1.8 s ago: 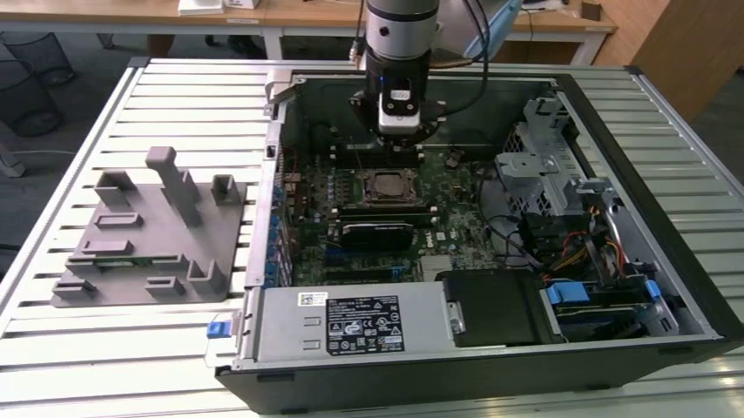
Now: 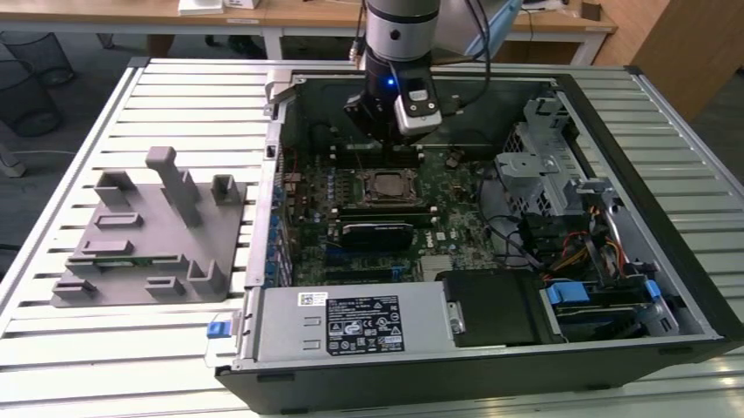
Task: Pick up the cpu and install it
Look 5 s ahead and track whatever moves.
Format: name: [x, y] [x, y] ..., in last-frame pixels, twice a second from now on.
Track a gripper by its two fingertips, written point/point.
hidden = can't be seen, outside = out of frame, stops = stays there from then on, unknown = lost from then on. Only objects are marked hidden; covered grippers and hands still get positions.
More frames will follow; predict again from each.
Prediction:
gripper: [387, 171]/[387, 171] [387, 171]/[386, 171] [387, 171]/[386, 171] [386, 171]/[386, 171] [381, 172]/[381, 172] [374, 172]/[374, 172] [366, 172]/[365, 172] [360, 171]/[359, 171] [358, 171]/[358, 171] [356, 171]/[356, 171] [352, 171]/[351, 171]

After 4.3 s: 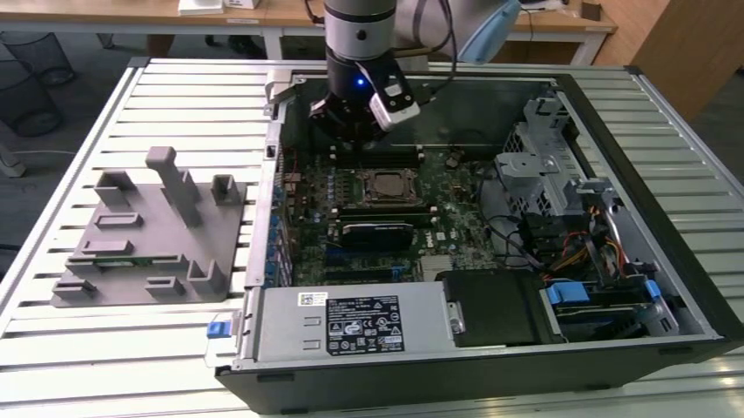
metal CPU socket lever: [358, 157] [358, 157] [358, 157] [358, 157] [358, 157] [358, 157] [360, 156] [362, 156] [365, 156] [370, 158] [376, 160]

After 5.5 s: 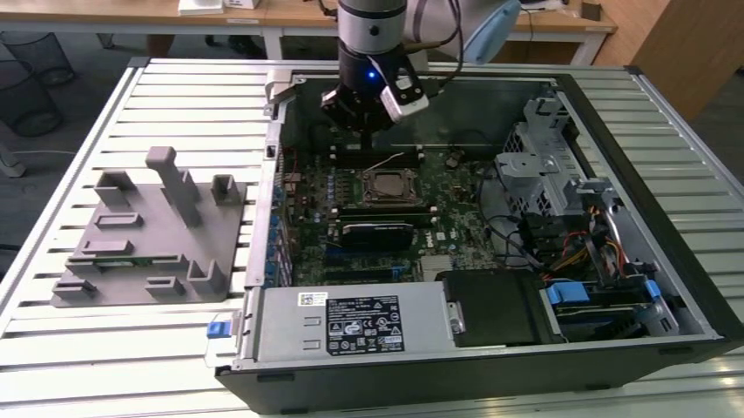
gripper: [365, 159]/[364, 159] [366, 158]/[366, 158] [370, 161]/[369, 161] [372, 164]/[372, 164] [377, 165]/[377, 165] [379, 166]/[379, 166] [381, 168]/[381, 168] [383, 169]/[382, 169] [384, 169]/[384, 169] stops

